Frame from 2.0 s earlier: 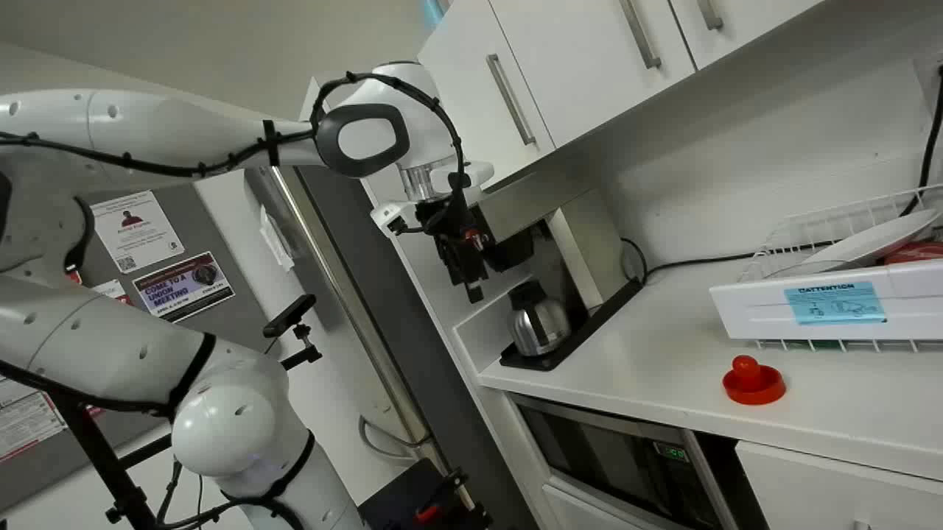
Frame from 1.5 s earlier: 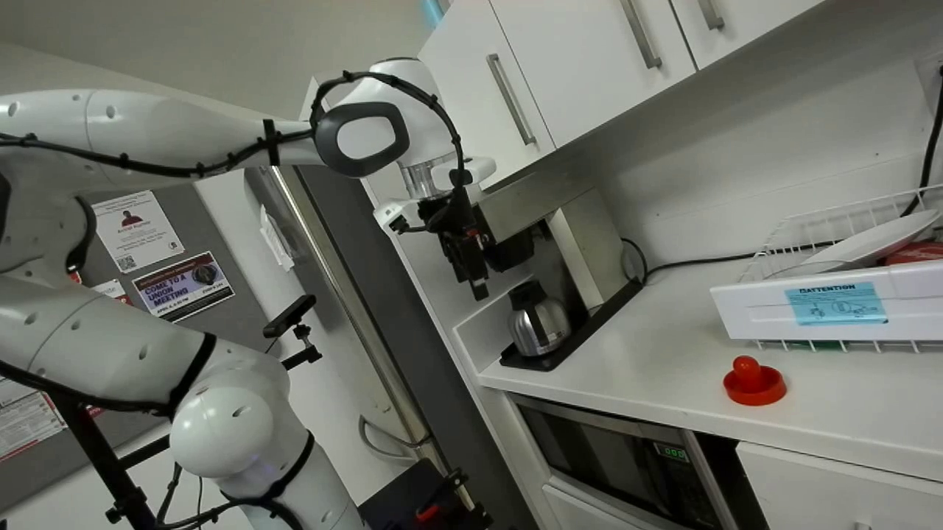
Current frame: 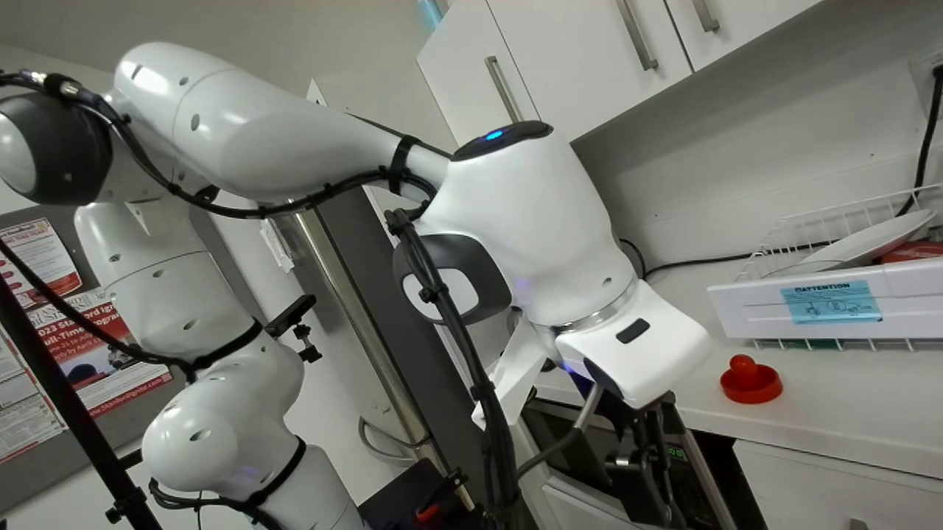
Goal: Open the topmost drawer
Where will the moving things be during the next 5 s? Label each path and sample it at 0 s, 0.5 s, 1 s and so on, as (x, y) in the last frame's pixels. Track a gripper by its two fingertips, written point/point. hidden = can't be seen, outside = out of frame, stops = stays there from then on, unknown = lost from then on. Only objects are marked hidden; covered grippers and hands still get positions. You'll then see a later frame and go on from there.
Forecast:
gripper: (676, 523)/(676, 436) outside/(689, 441) outside/(809, 526) outside outside outside outside outside outside outside outside

